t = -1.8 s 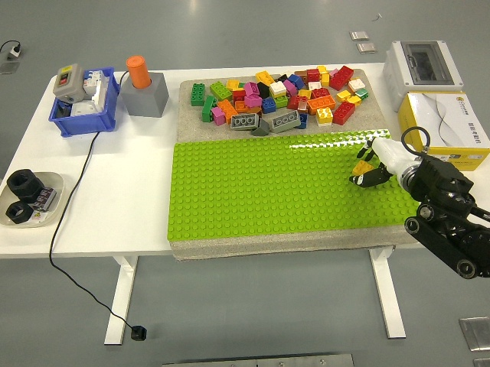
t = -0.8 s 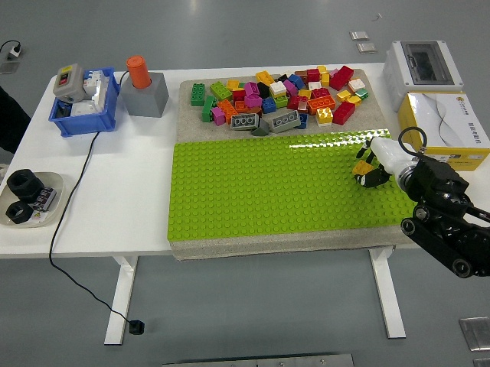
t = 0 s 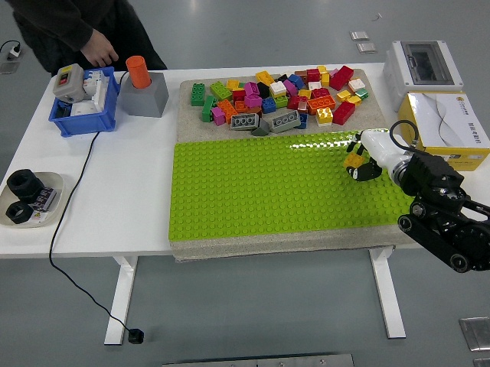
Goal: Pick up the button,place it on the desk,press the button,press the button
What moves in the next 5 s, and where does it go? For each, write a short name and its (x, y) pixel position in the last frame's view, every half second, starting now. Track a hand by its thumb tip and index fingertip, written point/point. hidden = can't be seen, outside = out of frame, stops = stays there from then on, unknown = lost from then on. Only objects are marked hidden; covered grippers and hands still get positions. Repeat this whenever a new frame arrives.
yellow toy brick: (354, 162) (304, 156) (286, 167) (283, 173) stops
magenta toy brick: (253, 102) (253, 102) (253, 102) (279, 37) (328, 56) hidden hidden (388, 174) hidden hidden hidden
right robot hand: (348, 169)/(348, 151) (301, 164)/(295, 148) (284, 175)/(276, 159) (286, 173)/(274, 156) (302, 161)/(288, 143) (305, 158)/(292, 147) (300, 162)/(288, 156) (301, 163)/(289, 159) (308, 159)/(296, 156) (302, 163)/(289, 160) (300, 165)/(288, 163)
human hand on the left: (116, 54)/(116, 60) (187, 18)/(191, 30) (263, 88)/(251, 99) (280, 28)/(280, 46) (258, 17)/(261, 30) outside outside (228, 2)/(220, 5) outside outside outside
human hand on the right: outside outside (280, 3)/(285, 7) (292, 9)/(296, 18) (331, 51)/(334, 66) (373, 130)/(378, 141) (350, 106)/(356, 113) (296, 29)/(301, 34) (205, 33)/(203, 38) (89, 30)/(91, 37) (107, 15)/(116, 22)

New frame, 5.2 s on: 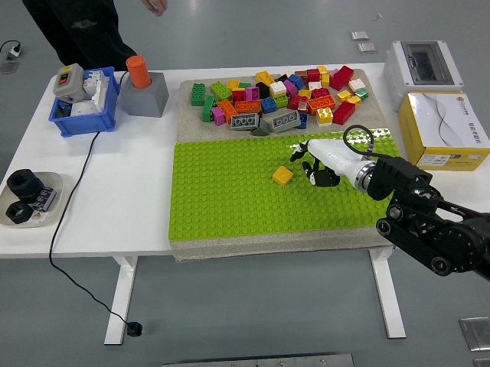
right robot hand: (304, 163)/(291, 161) (318, 151)/(305, 146) (309, 157)/(300, 148) (311, 156)/(301, 147) (311, 156)/(304, 147) (321, 146)/(316, 136) (331, 140)/(326, 129) (334, 140)/(328, 131) (330, 156)/(320, 150) (306, 168)/(292, 165) (288, 174)/(274, 172)
human hand on the right: (149, 7)/(158, 15) (112, 6)/(120, 15) (69, 17)/(77, 21) (96, 16)/(103, 23) (100, 12)/(107, 20) stops

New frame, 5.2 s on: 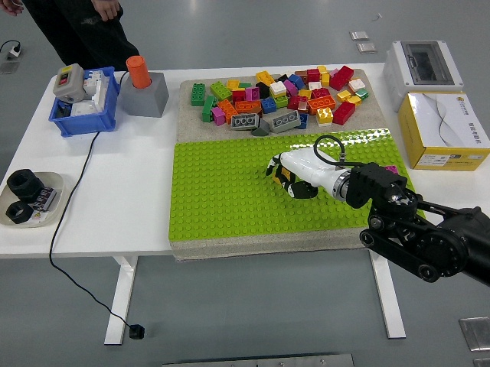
yellow toy brick: (283, 176) (283, 176) (283, 177) (283, 176) (281, 175) (279, 175) (279, 174) (281, 170) (282, 165) stops
right robot hand: (281, 177)/(266, 174) (284, 174)/(270, 173) (287, 172)/(274, 171) (288, 170)/(276, 170) (285, 169)/(274, 168) (281, 166)/(270, 163) (278, 170)/(267, 167) (279, 175)/(268, 172) (285, 174)/(274, 170) (290, 164)/(280, 159) (286, 161)/(279, 156)
human hand on the left: (23, 8)/(18, 15) (23, 8)/(18, 15) (23, 8)/(18, 15) (23, 8)/(18, 15) (22, 8)/(17, 15) (22, 8)/(18, 15) (23, 8)/(18, 15) (23, 8)/(18, 15) (26, 11)/(22, 19) (28, 24)/(28, 33) (35, 35)/(34, 43)
human hand on the right: (97, 12)/(105, 21) (97, 12)/(105, 21) (97, 13)/(105, 21) (96, 13)/(104, 21) (96, 13)/(104, 22) (96, 14)/(104, 23) (98, 15)/(105, 23) (104, 16)/(111, 24) (120, 17)/(126, 25) (142, 19)/(146, 26) (143, 14)/(146, 21)

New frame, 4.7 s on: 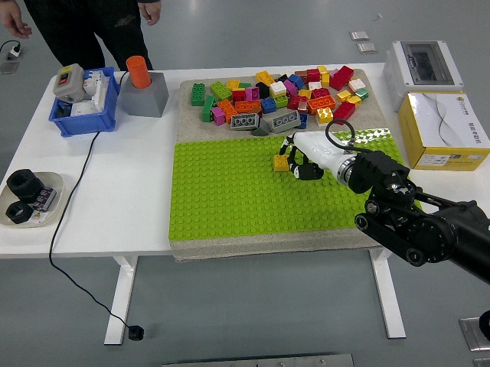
right robot hand: (289, 160)/(280, 154) (284, 162)/(279, 158) (285, 164)/(279, 159) (284, 167)/(279, 161) (282, 169)/(278, 163) (280, 172)/(276, 164) (287, 140)/(284, 134) (390, 119)/(387, 108) (420, 142)/(413, 121) (408, 162)/(399, 138) (394, 170)/(382, 149)
human hand on the left: (28, 28)/(28, 37) (40, 39)/(38, 47) (35, 22)/(33, 31) (31, 9)/(28, 17) (17, 6)/(14, 13) outside outside outside outside outside outside
human hand on the right: (145, 18)/(150, 25) (141, 11)/(144, 18) (134, 19)/(139, 26) (131, 23)/(136, 30) (111, 18)/(117, 26) (83, 8)/(88, 15) (65, 30)/(71, 37) (66, 42)/(72, 48) outside outside outside

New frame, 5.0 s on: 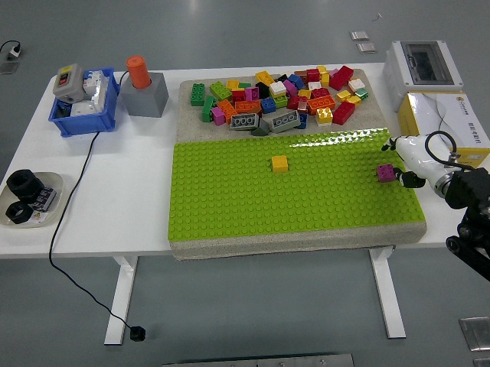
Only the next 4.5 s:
right robot hand: (394, 170)/(382, 149) (398, 165)/(393, 138) (411, 151)/(406, 124) (440, 126)/(441, 98) (455, 130)/(461, 101) (450, 136)/(458, 107) (438, 134)/(447, 105) (387, 121)/(394, 93) (377, 125)/(382, 96) (391, 128)/(398, 101)

